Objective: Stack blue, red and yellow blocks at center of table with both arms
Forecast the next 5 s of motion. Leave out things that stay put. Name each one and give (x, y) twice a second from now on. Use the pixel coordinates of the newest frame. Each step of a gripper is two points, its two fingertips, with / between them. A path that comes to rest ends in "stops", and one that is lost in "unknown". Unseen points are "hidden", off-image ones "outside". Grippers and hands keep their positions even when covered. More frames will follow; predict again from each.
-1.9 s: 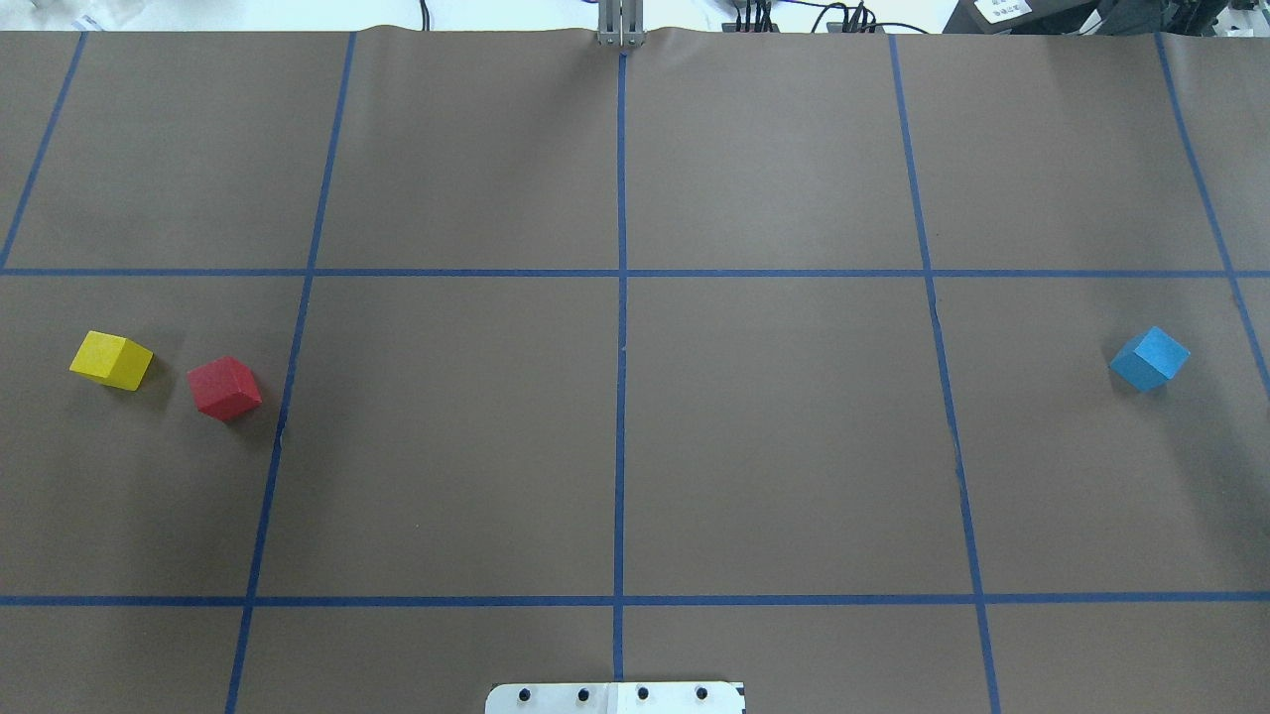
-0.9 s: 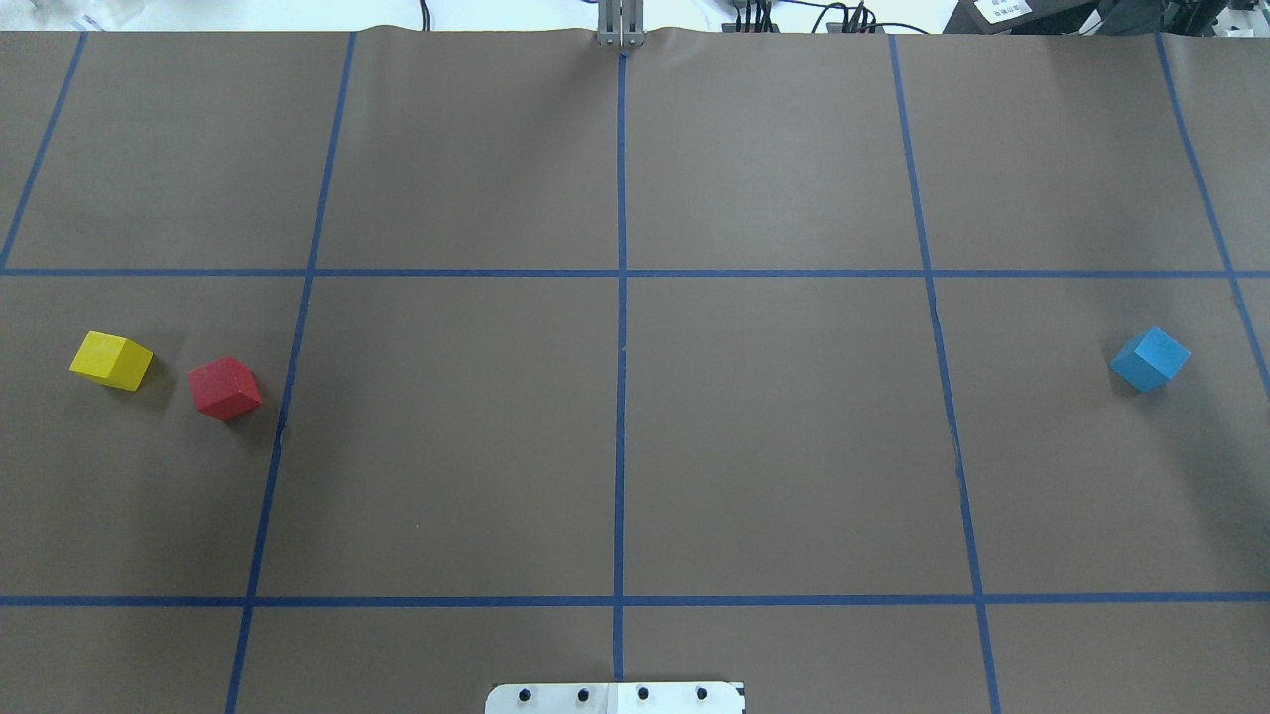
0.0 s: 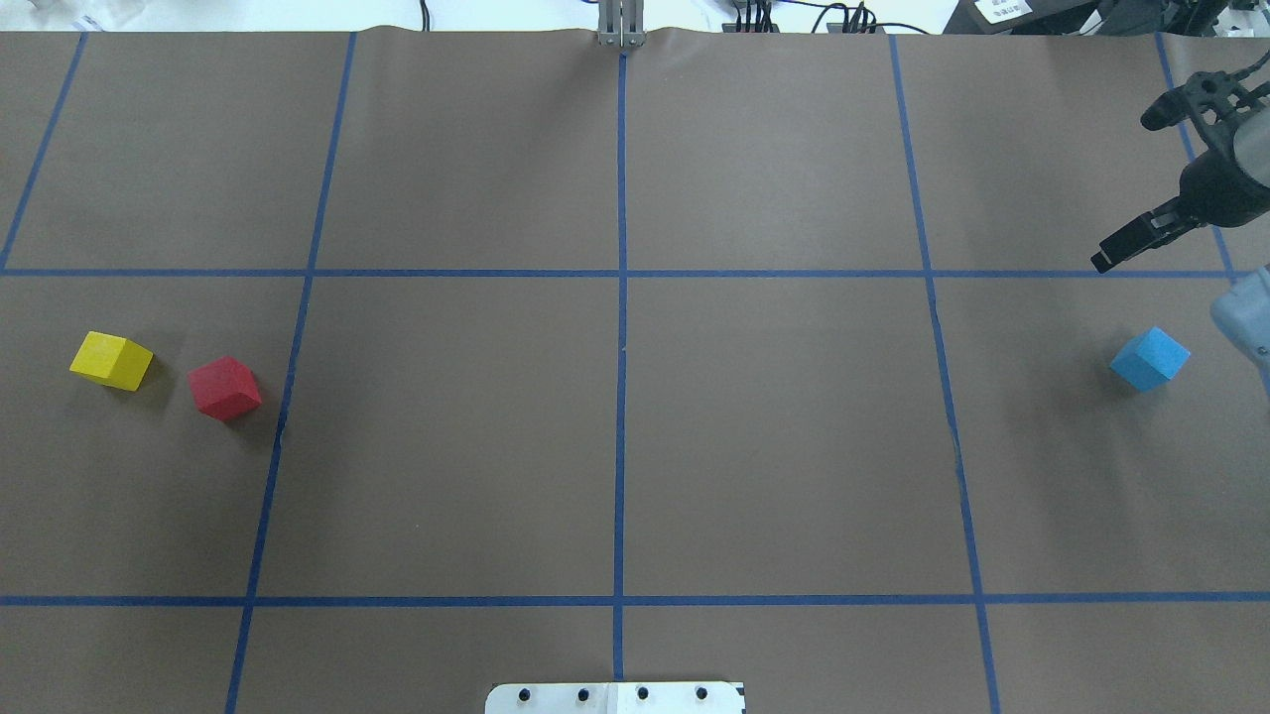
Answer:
blue block: (1151, 359) (1150, 360) (1149, 360) (1147, 356) (1141, 342) (1136, 328) (1007, 250) (791, 250) (648, 297) (634, 328) (628, 344)
robot's right gripper: (1099, 263)/(1158, 237) (1130, 315)/(1180, 280) (1132, 348)/(1179, 312) (1127, 376)/(1173, 341) (1131, 382)/(1172, 351) (1127, 353)/(1153, 335) (1017, 237)/(1053, 224) (745, 246)/(790, 243) (608, 314)/(651, 317) (608, 340)/(650, 341) (604, 351)/(645, 352)

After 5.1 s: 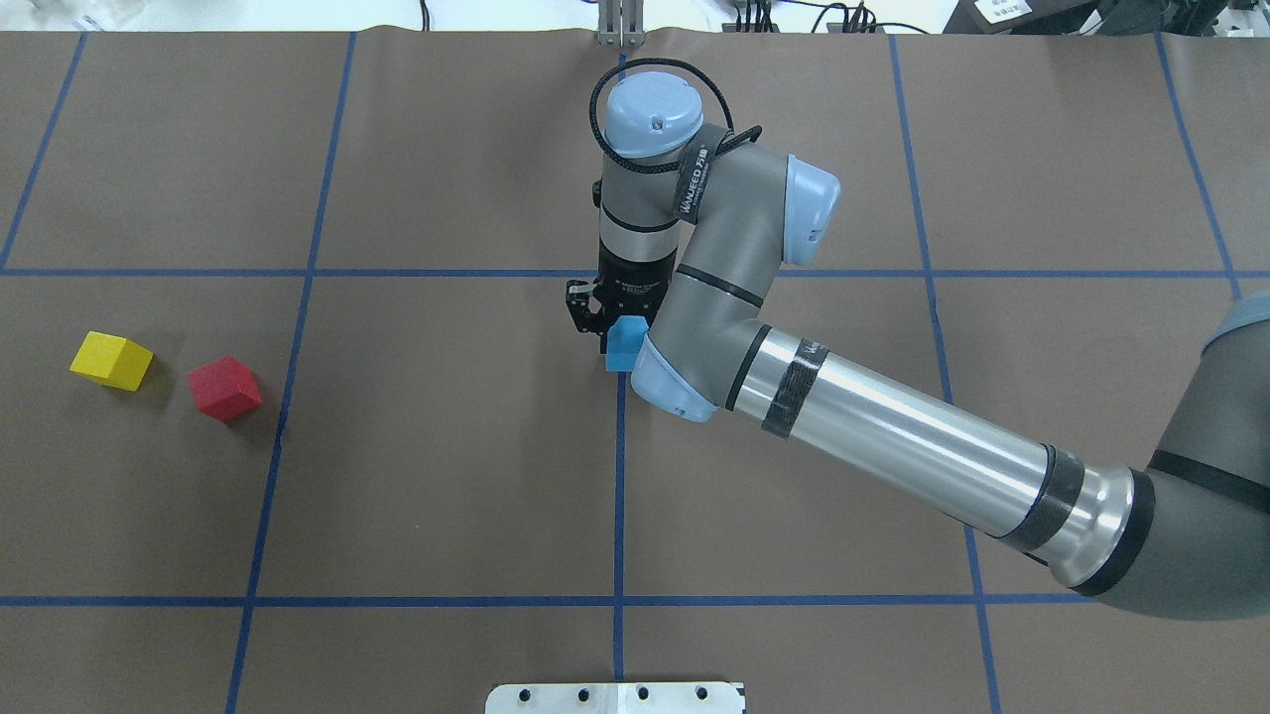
red block: (226, 389) (226, 389) (226, 389) (226, 389) (226, 389) (226, 389) (226, 389) (234, 380) (244, 371) (301, 354) (421, 327)
robot's left gripper: outside outside outside (97, 279)/(184, 263) (155, 342)/(238, 321) (157, 369)/(238, 351) (171, 391)/(250, 375) (185, 396)/(257, 382) (212, 388)/(257, 380) (286, 345)/(338, 341) (435, 319)/(487, 318)
robot's right gripper: (603, 354)/(644, 355) (577, 349)/(650, 351) (675, 228)/(751, 238) (900, 163)/(972, 156) (981, 161)/(1052, 149) (986, 162)/(1057, 151) (991, 167)/(1062, 156) (994, 170)/(1066, 159) (1002, 170)/(1073, 159) (1069, 160)/(1141, 152) (1246, 199)/outside

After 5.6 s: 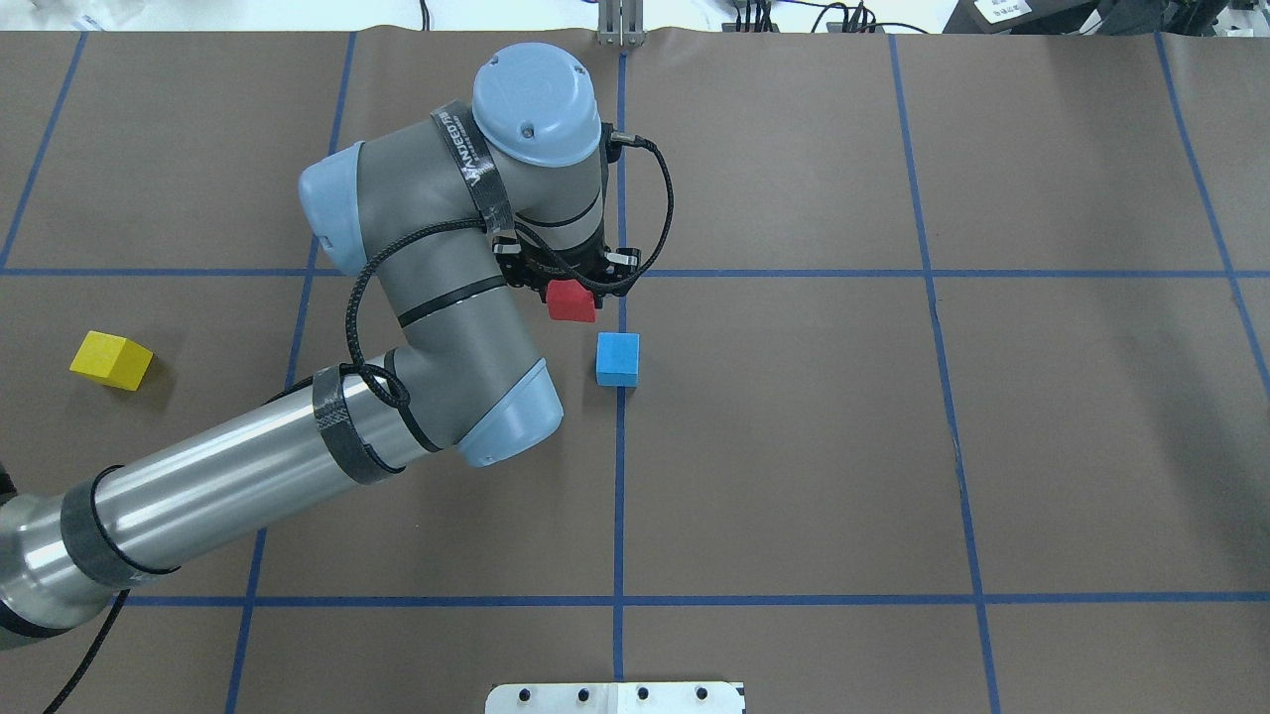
red block: (571, 294) (588, 313) (604, 330) (609, 339) (612, 339) stops
robot's left gripper: (550, 295)/(596, 300) (569, 319)/(613, 326) (585, 330)/(628, 337) (588, 338)/(632, 344) (591, 339)/(634, 344) (595, 338)/(639, 341) (583, 333)/(656, 338) (529, 298)/(613, 300) (211, 292)/(297, 312) (34, 332)/(109, 358) (39, 343)/(106, 368)

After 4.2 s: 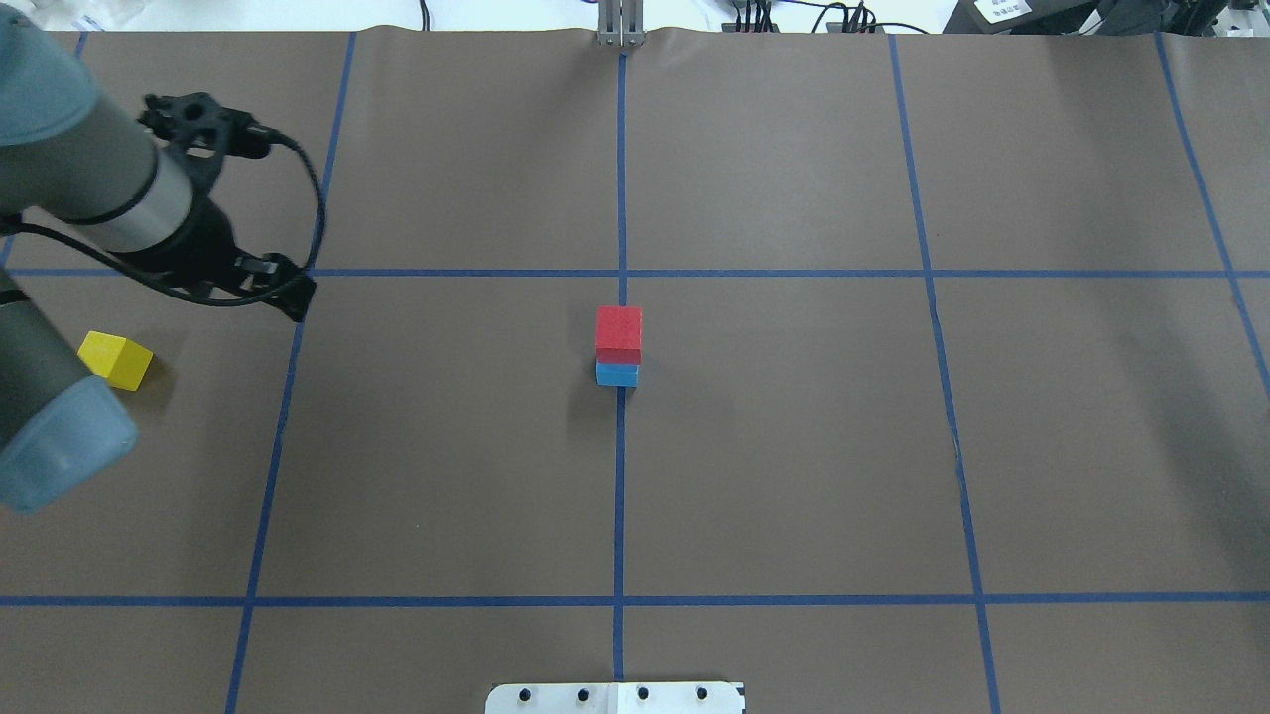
yellow block: (111, 361) (111, 361) (111, 361) (111, 361) (108, 361) (105, 361) (155, 337) (235, 299) (324, 272) (441, 281) (559, 290)
robot's left gripper: (129, 297)/(214, 321) (29, 342)/(100, 367) (42, 342)/(109, 367) (54, 337)/(121, 360) (58, 338)/(125, 357) (60, 339)/(127, 357) (90, 347)/(128, 357) (140, 325)/(180, 334) (333, 260)/(382, 260) (540, 257)/(588, 252) (584, 285)/(631, 281)

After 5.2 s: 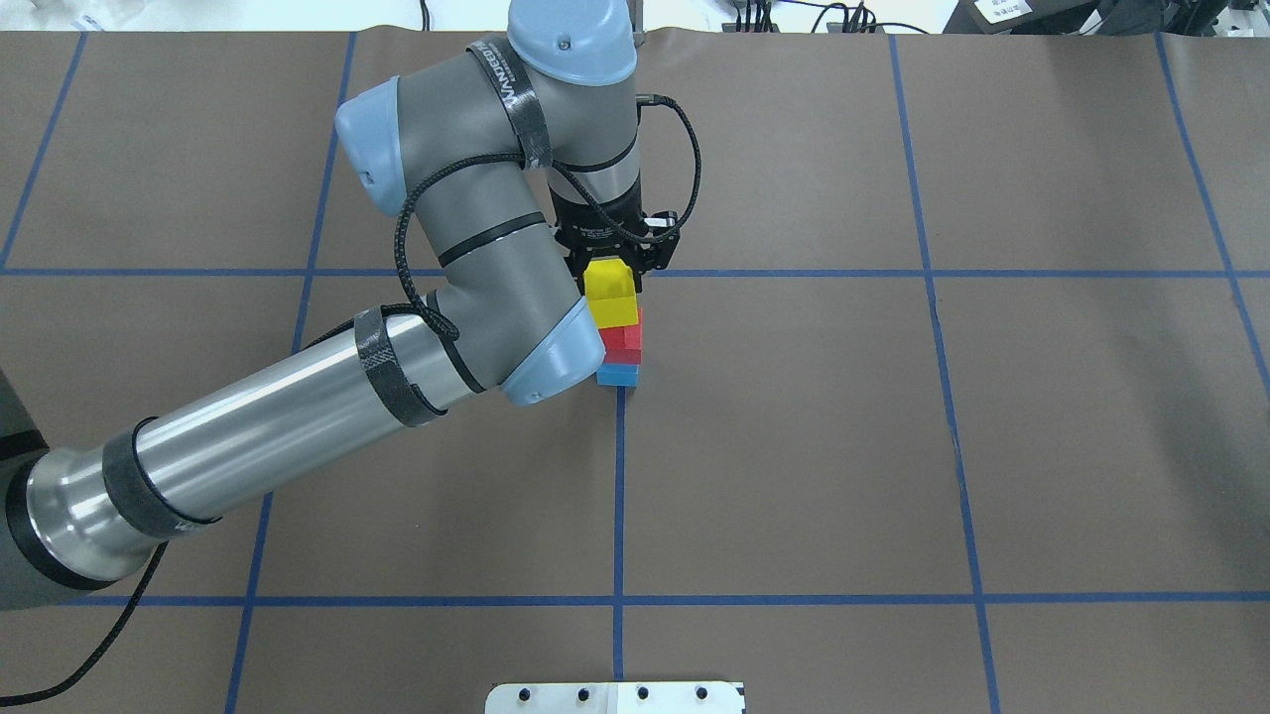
robot's left gripper: (587, 289)/(633, 285) (588, 282)/(635, 282) (593, 293)/(639, 295) (597, 297)/(642, 299) (590, 304)/(644, 305) (577, 299)/(658, 299) (447, 272)/(538, 272) (70, 229)/(169, 242) outside outside outside

